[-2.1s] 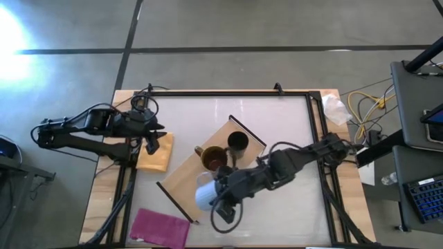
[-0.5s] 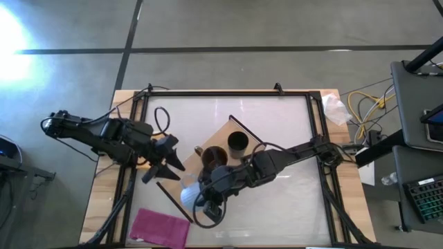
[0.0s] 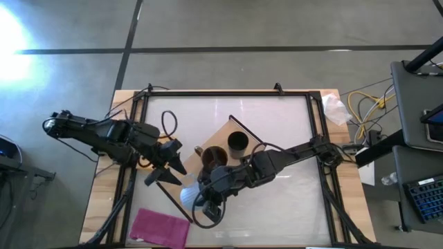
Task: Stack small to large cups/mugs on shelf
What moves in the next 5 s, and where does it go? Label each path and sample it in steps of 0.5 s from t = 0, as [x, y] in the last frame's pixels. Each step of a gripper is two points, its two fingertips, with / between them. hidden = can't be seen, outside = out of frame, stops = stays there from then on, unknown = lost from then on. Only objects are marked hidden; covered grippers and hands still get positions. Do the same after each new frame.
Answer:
light blue mug: [193, 196] [193, 196] [195, 196] [189, 197] [182, 192] [181, 189] [186, 188] [190, 188] [190, 187] [187, 186] [187, 185]
robot's left gripper: [187, 175]/[181, 183] [190, 177]/[186, 184] [189, 178]/[189, 179] [183, 179]/[183, 180] [175, 174]/[174, 175] [169, 176]/[168, 177] [173, 178]/[172, 179] [181, 177]/[180, 178] [181, 174]/[179, 177] [180, 173]/[177, 176] [179, 170]/[177, 173]
robot's right gripper: [196, 203]/[196, 203] [197, 205]/[197, 205] [198, 204]/[198, 204] [202, 216]/[203, 213] [218, 221]/[220, 216] [222, 215]/[224, 213] [220, 206]/[222, 204] [218, 202]/[220, 200] stops

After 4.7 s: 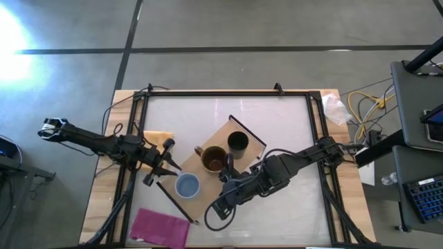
robot's left gripper: [180, 170]/[178, 174] [178, 170]/[176, 173] [178, 169]/[174, 174] [175, 162]/[172, 167] [159, 153]/[156, 158] [146, 155]/[140, 160] [128, 133]/[125, 138] [124, 125]/[122, 130] [125, 121]/[123, 126] [116, 110]/[114, 114] [133, 128]/[130, 134]
robot's right gripper: [218, 202]/[220, 200] [218, 202]/[220, 200] [218, 202]/[220, 200] [218, 202]/[220, 200] [221, 200]/[223, 198] [205, 202]/[205, 198] [211, 163]/[210, 160] [255, 146]/[254, 142] [280, 141]/[279, 138] [290, 143]/[288, 140] [294, 142]/[293, 139]

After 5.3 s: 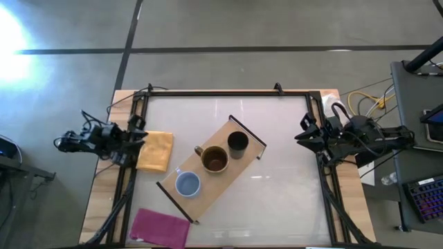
robot's left gripper: [147, 135]/[145, 141] [156, 129]/[155, 134] [146, 135]/[144, 141] [146, 137]/[144, 144] [151, 139]/[149, 145] stops
robot's right gripper: [296, 141]/[295, 138] [295, 142]/[294, 139] [295, 142]/[293, 139] [296, 142]/[294, 139] [295, 141]/[294, 138] [292, 146]/[291, 143] [286, 154]/[284, 151] [293, 152]/[292, 150] [292, 152]/[291, 149] [284, 154]/[283, 151] [282, 154]/[281, 152]

